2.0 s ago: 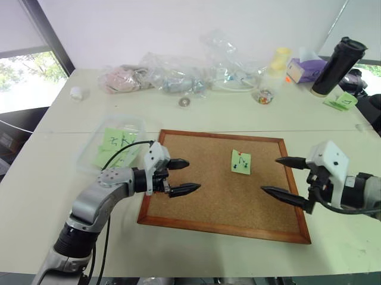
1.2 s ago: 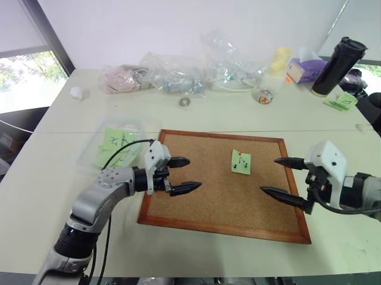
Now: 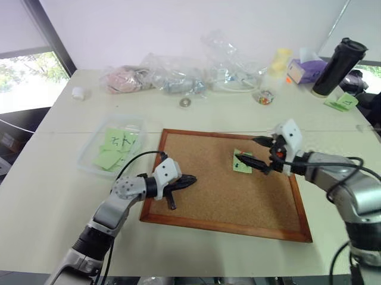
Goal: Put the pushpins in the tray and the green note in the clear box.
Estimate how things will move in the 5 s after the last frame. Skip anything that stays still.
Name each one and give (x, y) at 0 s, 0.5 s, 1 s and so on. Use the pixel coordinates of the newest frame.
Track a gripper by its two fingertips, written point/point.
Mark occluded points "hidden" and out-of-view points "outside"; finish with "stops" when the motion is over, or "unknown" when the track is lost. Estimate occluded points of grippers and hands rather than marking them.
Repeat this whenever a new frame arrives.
red pushpin: (240, 153) (240, 153) (240, 153) hidden hidden (341, 189) hidden hidden hidden hidden hidden
right gripper: (235, 155)/(251, 139) (232, 157)/(249, 144) (237, 153)/(239, 150) (280, 125)/(282, 123) (341, 167)/(342, 165) (342, 187)/(344, 185) (305, 182)/(319, 179) (259, 174)/(274, 165) (240, 169)/(252, 160) (253, 160)/(255, 158) (291, 142)/(293, 140)

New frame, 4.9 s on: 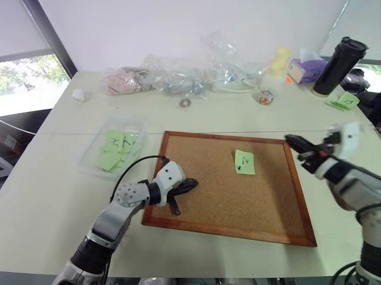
blue pushpin: (239, 168) (239, 168) (239, 168) (239, 168) (239, 168) (239, 169) (238, 170) (236, 172) (234, 172) (233, 172) hidden
green paper note: (245, 163) (245, 163) (245, 163) (245, 163) (245, 163) (243, 163) (242, 164) (239, 166) (237, 167) (234, 168) (222, 171)
left gripper: (198, 183)/(197, 181) (199, 183)/(197, 181) (199, 183)/(198, 180) (199, 183)/(198, 180) (200, 183)/(199, 180) (199, 179)/(198, 177) (197, 176)/(196, 174) (195, 163)/(194, 161) (213, 162)/(212, 161) (230, 162)/(229, 161) (222, 165)/(221, 163)
right gripper: (285, 137)/(286, 135) (316, 162)/(318, 160) (347, 186)/(349, 184) (289, 178)/(303, 170) (230, 170)/(247, 157) (232, 170)/(243, 162) (234, 171)/(240, 166) (233, 173)/(235, 170) (232, 173)/(234, 171) (230, 173)/(232, 171) (299, 171)/(301, 169)

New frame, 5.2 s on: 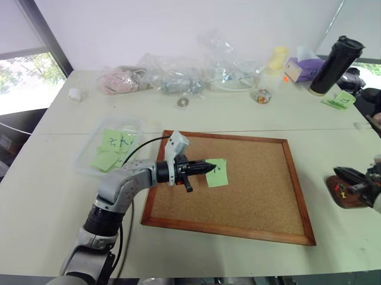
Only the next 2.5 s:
green paper note: (217, 173) (224, 179) (218, 180) (160, 133) (108, 138) (113, 146)
left gripper: (217, 166)/(215, 164) (224, 172)/(223, 170) (219, 173)/(218, 172) (158, 128)/(156, 126) (114, 134)/(109, 130) (143, 144)/(123, 130)
right gripper: (333, 170)/(335, 167) (339, 188)/(341, 186) (313, 167)/(335, 160) (229, 180)/(236, 155) (222, 184)/(227, 158) (227, 183)/(233, 157)

